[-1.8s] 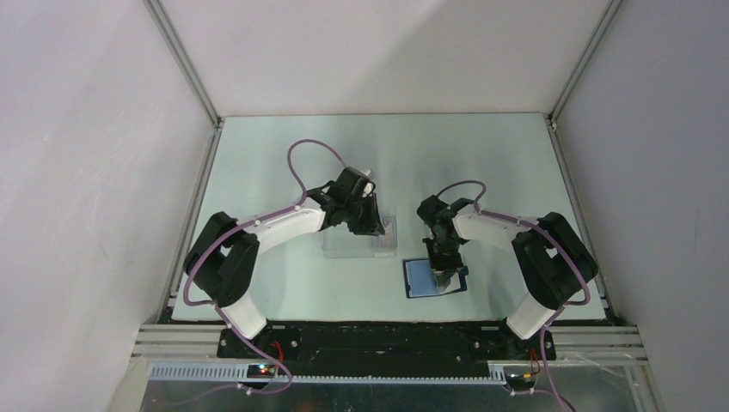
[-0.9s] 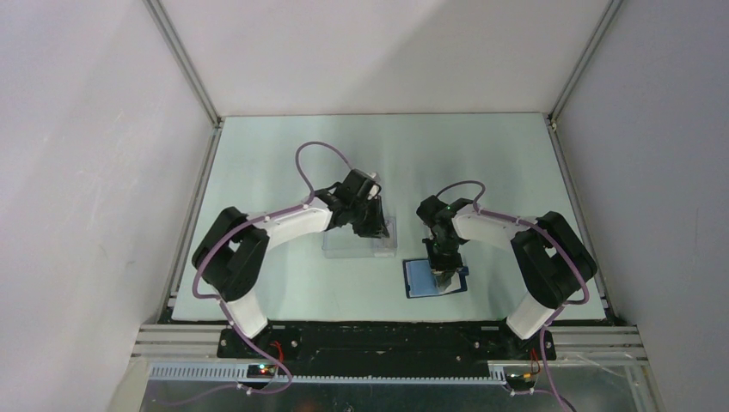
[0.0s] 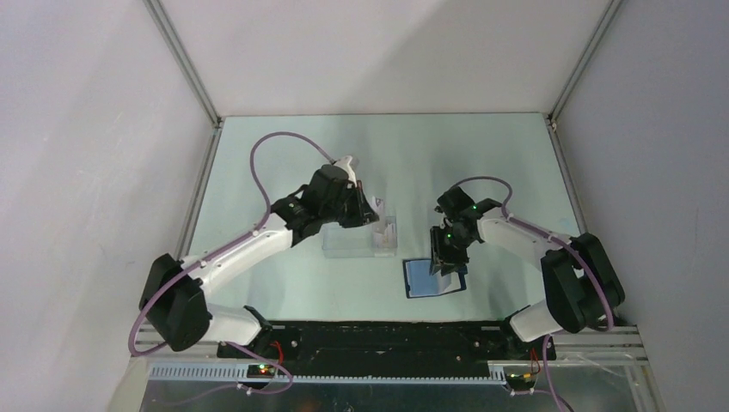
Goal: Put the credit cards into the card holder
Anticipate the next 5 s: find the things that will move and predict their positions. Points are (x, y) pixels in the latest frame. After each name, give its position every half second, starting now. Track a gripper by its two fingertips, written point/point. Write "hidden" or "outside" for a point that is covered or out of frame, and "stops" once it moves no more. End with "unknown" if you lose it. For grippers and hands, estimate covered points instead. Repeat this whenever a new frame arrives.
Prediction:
white credit card: (377, 214) (401, 236) (416, 241) (426, 246) (431, 246) (432, 247) (429, 257) (434, 262) (439, 266) stops
robot's left gripper: (378, 218)/(378, 218) (399, 240)/(399, 240) (416, 243)/(416, 243) (426, 251)/(426, 251) (429, 251)/(429, 251) (427, 251)/(432, 248) (401, 270)/(410, 263) (406, 271)/(410, 270) (408, 275)/(409, 275) stops
robot's right gripper: (431, 273)/(440, 273) (429, 269)/(444, 277) (429, 259)/(438, 269) (429, 253)/(434, 260) (432, 249)/(434, 252) (433, 247)/(433, 247) (431, 259)/(431, 259) (437, 270)/(437, 270) (441, 268)/(441, 268) (439, 269)/(439, 269) (435, 271)/(435, 271)

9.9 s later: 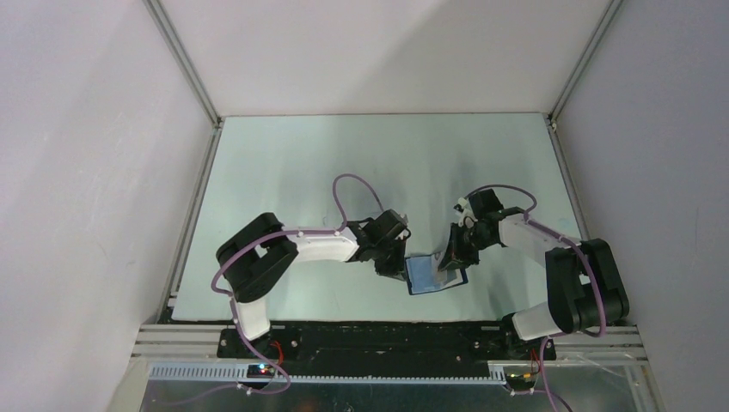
robot's right gripper: (440, 269)/(440, 269) (435, 271)/(435, 271) (434, 271)/(434, 271) (435, 267)/(435, 267) (436, 270)/(436, 270) (437, 270)/(437, 270) (435, 274)/(439, 276) (425, 276)/(439, 278) (424, 268)/(447, 271) stops

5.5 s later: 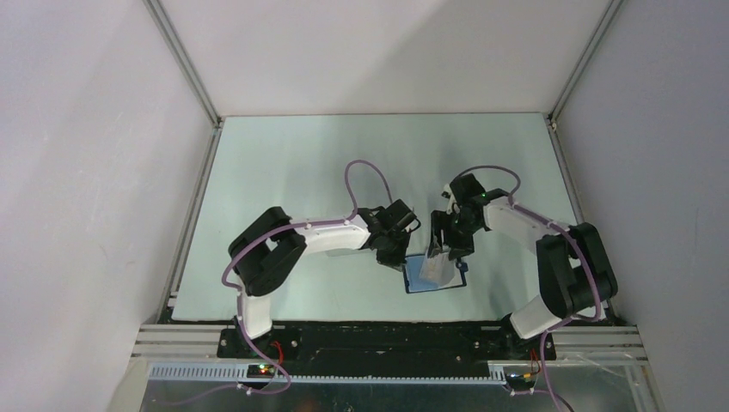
robot's left gripper: (402, 268)/(402, 268) (391, 257)/(398, 257) (401, 255)/(408, 255) (400, 265)/(401, 265) stops
robot's right gripper: (430, 256)/(448, 258) (434, 257)/(448, 262) (431, 264)/(440, 269) (430, 269)/(433, 271) (435, 266)/(436, 266) (430, 254)/(442, 264) (427, 255)/(435, 264) (432, 254)/(433, 255) (433, 255)/(438, 260) (426, 254)/(433, 261) (429, 258)/(429, 258)

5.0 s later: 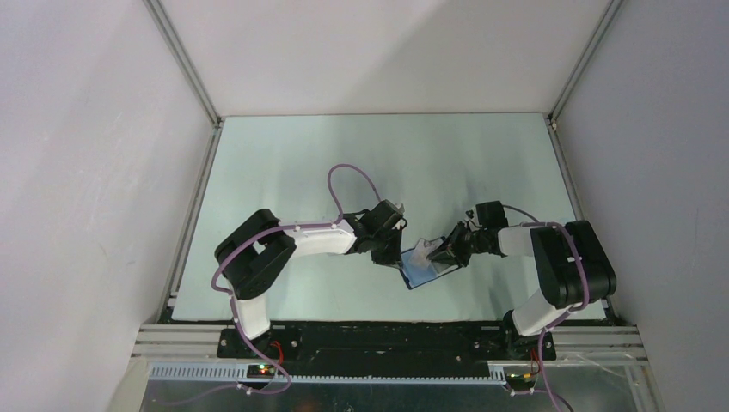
blue card holder: (429, 263) (429, 263) (429, 263) (428, 267) (426, 271) (422, 275) (419, 277) stops
white credit card: (425, 255) (433, 254) (434, 255) (430, 262) (425, 269) (419, 274) (412, 276) stops
robot's left gripper: (401, 265)/(401, 265) (401, 265)/(401, 265) (401, 265)/(401, 265) (401, 263)/(401, 263) (397, 261)/(397, 261) (397, 261)/(397, 261) (389, 267)/(389, 267) (385, 271)/(385, 271) (376, 271)/(377, 271) (383, 266)/(398, 264) (397, 268)/(407, 266)
robot's right gripper: (429, 258)/(429, 258) (438, 255)/(438, 255) (439, 258)/(439, 258) (437, 270)/(437, 270) (433, 276)/(433, 276) (421, 275)/(421, 275) (407, 274)/(417, 278) (406, 275)/(418, 278) (399, 276)/(413, 280) (417, 280)/(418, 280) (422, 285)/(422, 285)

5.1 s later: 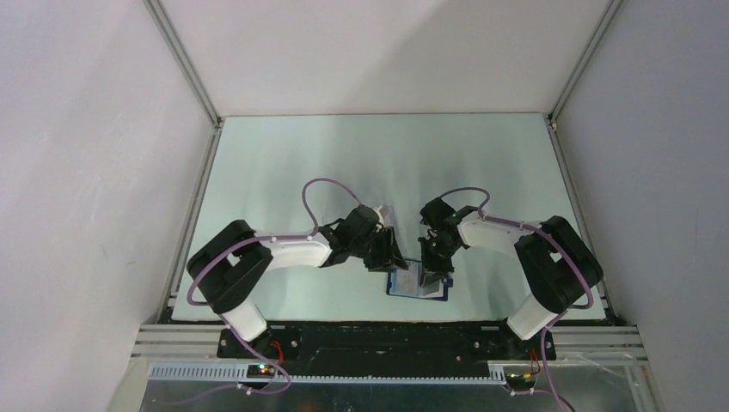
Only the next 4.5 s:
robot's left gripper: (397, 269)/(407, 267) (398, 269)/(409, 267) (400, 271)/(410, 270) (406, 269)/(414, 269) (411, 272)/(419, 271) (428, 276)/(441, 274) (431, 281)/(445, 279) (421, 257)/(436, 255) (371, 230)/(384, 226) (365, 221)/(375, 217)
robot's right gripper: (422, 285)/(422, 285) (422, 285)/(422, 285) (422, 285)/(422, 285) (422, 285)/(422, 285) (426, 280)/(426, 280) (447, 257)/(448, 257) (453, 256)/(454, 256) (447, 259)/(448, 259) (426, 246)/(432, 247) (398, 221)/(404, 223)

